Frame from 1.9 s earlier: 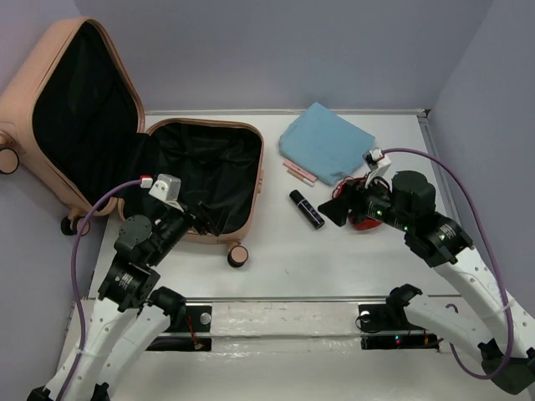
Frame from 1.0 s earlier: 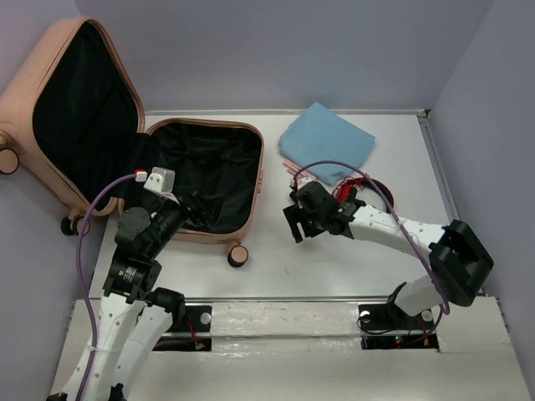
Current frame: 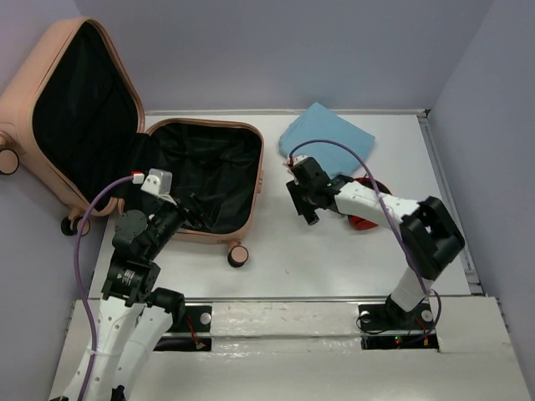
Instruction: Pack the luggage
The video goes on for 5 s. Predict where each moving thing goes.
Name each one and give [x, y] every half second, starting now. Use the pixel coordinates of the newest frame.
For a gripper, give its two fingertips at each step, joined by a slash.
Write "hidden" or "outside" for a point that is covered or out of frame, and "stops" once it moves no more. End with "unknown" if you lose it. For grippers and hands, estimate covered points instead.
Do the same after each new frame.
black cylindrical bottle: [304, 206] [223, 161] [203, 192] [195, 199] stops
pink cosmetic tube with pale cap: [300, 178] hidden [300, 178] [300, 178] [300, 178] [300, 179] [301, 181] [220, 171] hidden hidden hidden
robot's left gripper: [200, 186]/[225, 193] [175, 192]/[202, 189] [170, 194]/[198, 189] [172, 194]/[199, 190] [173, 194]/[200, 191] stops
robot's right gripper: [299, 207]/[309, 203] [219, 164]/[229, 161] [204, 187]/[219, 187] [242, 156]/[246, 155] [299, 176]/[306, 173] [300, 179]/[305, 176] [302, 183]/[302, 183] [233, 164]/[244, 159] [294, 164]/[303, 163] [298, 174]/[307, 171] [298, 175]/[311, 170]

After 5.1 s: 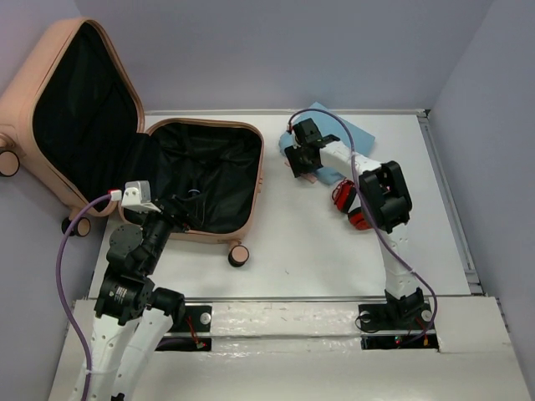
slim pink box: [300, 172] hidden [289, 176] [213, 179] [222, 199] [222, 199] [222, 199] [222, 199] [236, 206] stops
red and black headphones: [363, 203] [363, 203] [363, 203] [363, 203] [363, 203] [360, 200] [349, 159] [196, 153] [189, 186] stops
folded blue cloth: [326, 144] [326, 144] [326, 144] [326, 144] [326, 144] [326, 144] [326, 144] [326, 144] [326, 144] [325, 145] [326, 155]
robot's left gripper: [177, 196]/[203, 193] [177, 196]/[204, 194] [178, 196]/[205, 194] [179, 196]/[205, 194] [184, 199]/[210, 202] [184, 200]/[209, 203] [184, 200]/[209, 203] [177, 199]/[204, 199] [175, 199]/[202, 198] [181, 198]/[208, 198] [227, 194]/[248, 198]
robot's right gripper: [298, 176]/[310, 171] [295, 192]/[304, 189] [296, 188]/[296, 188] [237, 167]/[258, 160] [391, 186]/[408, 200] [384, 214]/[385, 215] [375, 165]/[376, 166] [224, 145]/[225, 145] [260, 158]/[277, 157] [333, 172]/[349, 178] [343, 198]/[344, 198]

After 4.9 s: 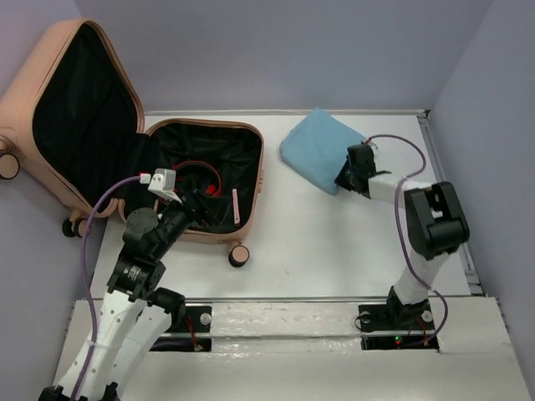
pink hard-shell suitcase: [127, 140] [127, 140] [127, 140] [127, 140] [127, 140] [127, 140] [127, 140] [127, 140] [127, 140] [127, 140] [166, 148]
folded blue cloth: [325, 150] [330, 174] [334, 192] [333, 189] [333, 193] [315, 164] [224, 152] [205, 165] [206, 169] [206, 169] [213, 167]
robot's left gripper: [210, 193]/[232, 196] [286, 192]/[311, 197] [306, 164]/[331, 170] [302, 170]/[325, 176] [319, 173]/[320, 174] [318, 151]/[320, 152] [184, 119]/[202, 111] [119, 151]/[148, 135] [72, 221]/[95, 191] [63, 185]/[77, 172] [110, 170]/[112, 170]
robot's right gripper: [338, 182]/[338, 182] [346, 209]/[365, 221] [358, 208]/[379, 221] [346, 201]/[358, 209] [348, 203]/[351, 205] [338, 179]/[341, 181] [238, 135]/[245, 135] [215, 182]/[235, 179] [233, 170]/[254, 159] [246, 211]/[264, 203] [253, 201]/[259, 200]

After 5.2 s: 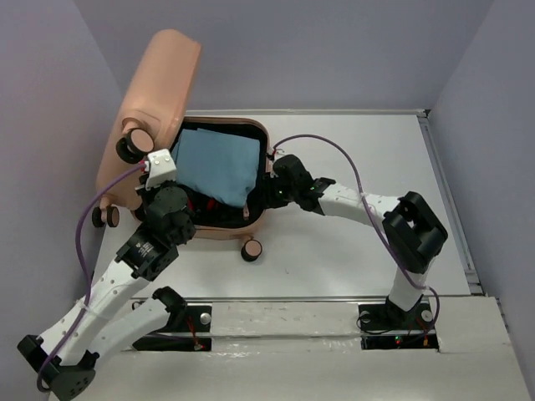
pink hard-shell suitcase: [181, 150] [237, 171] [237, 173] [238, 173] [240, 173] [242, 174] [242, 174] [241, 175] [247, 180] [273, 178] [275, 176]
robot's left gripper: [147, 180]/[149, 179] [230, 167]/[261, 183] [170, 124]/[201, 117] [154, 178]/[154, 178] [177, 208]/[177, 208] [204, 218]/[208, 216] [175, 92]/[186, 86] [167, 119]/[173, 115] [175, 177]/[178, 174] [218, 221]/[223, 219] [240, 227]/[242, 227]
robot's right gripper: [258, 203]/[264, 201] [301, 198]/[320, 197] [329, 175]/[329, 175] [314, 173]/[314, 173] [300, 163]/[301, 164] [290, 111]/[310, 114] [306, 201]/[306, 201] [302, 216]/[302, 216] [310, 185]/[310, 185] [282, 108]/[298, 108] [333, 205]/[333, 205]

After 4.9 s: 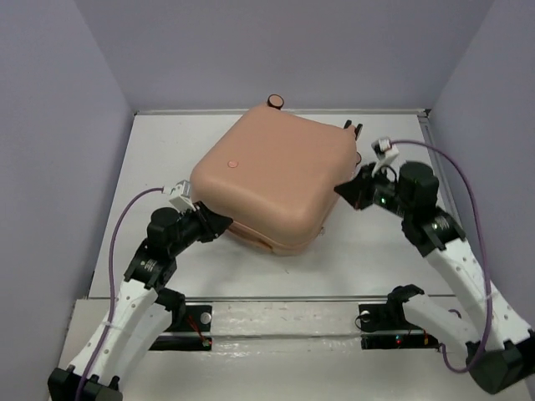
pink hard-shell suitcase: [275, 176] [275, 176] [275, 176] [274, 175] [283, 168] [287, 162] [283, 161] [282, 160] [278, 160] [265, 164] [266, 164]
robot's left gripper: [228, 220]/[231, 219] [272, 255]/[274, 255] [277, 246]/[278, 246] [277, 244]/[279, 244] [285, 232]/[287, 232] [281, 226]/[283, 226] [205, 143]/[230, 137] [191, 125]/[211, 113] [210, 147]/[219, 141] [198, 192]/[204, 187] [196, 204]/[212, 194]
robot's right gripper: [333, 186]/[333, 186] [325, 226]/[330, 225] [315, 232]/[319, 229] [312, 231]/[312, 231] [308, 245]/[308, 245] [280, 235]/[280, 235] [268, 236]/[275, 234] [332, 217]/[332, 217] [334, 185]/[334, 185] [326, 157]/[334, 158] [328, 150]/[331, 150]

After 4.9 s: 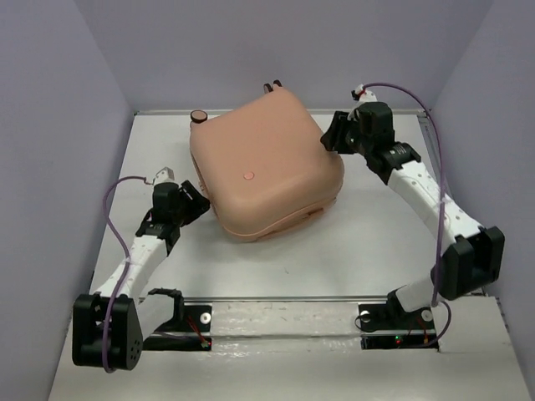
pink hard-shell suitcase: [265, 165] [270, 164] [270, 164] [270, 163] [267, 161] [267, 161] [271, 158] [273, 157] [273, 157] [263, 157] [255, 157]
robot's left gripper: [194, 209]/[209, 199] [197, 183]/[213, 178] [207, 202]/[221, 198] [208, 205]/[222, 202] [209, 206]/[222, 202] [218, 211]/[231, 209] [238, 209]/[248, 206] [241, 206]/[251, 204] [220, 204]/[237, 201] [221, 207]/[240, 205] [214, 209]/[235, 205]
robot's right gripper: [322, 139]/[333, 140] [345, 221]/[346, 221] [335, 200]/[342, 198] [336, 196]/[348, 192] [338, 188]/[344, 185] [336, 188]/[336, 187] [337, 189]/[337, 189] [320, 210]/[320, 210] [354, 161]/[372, 170] [342, 153]/[352, 163] [340, 184]/[346, 187]

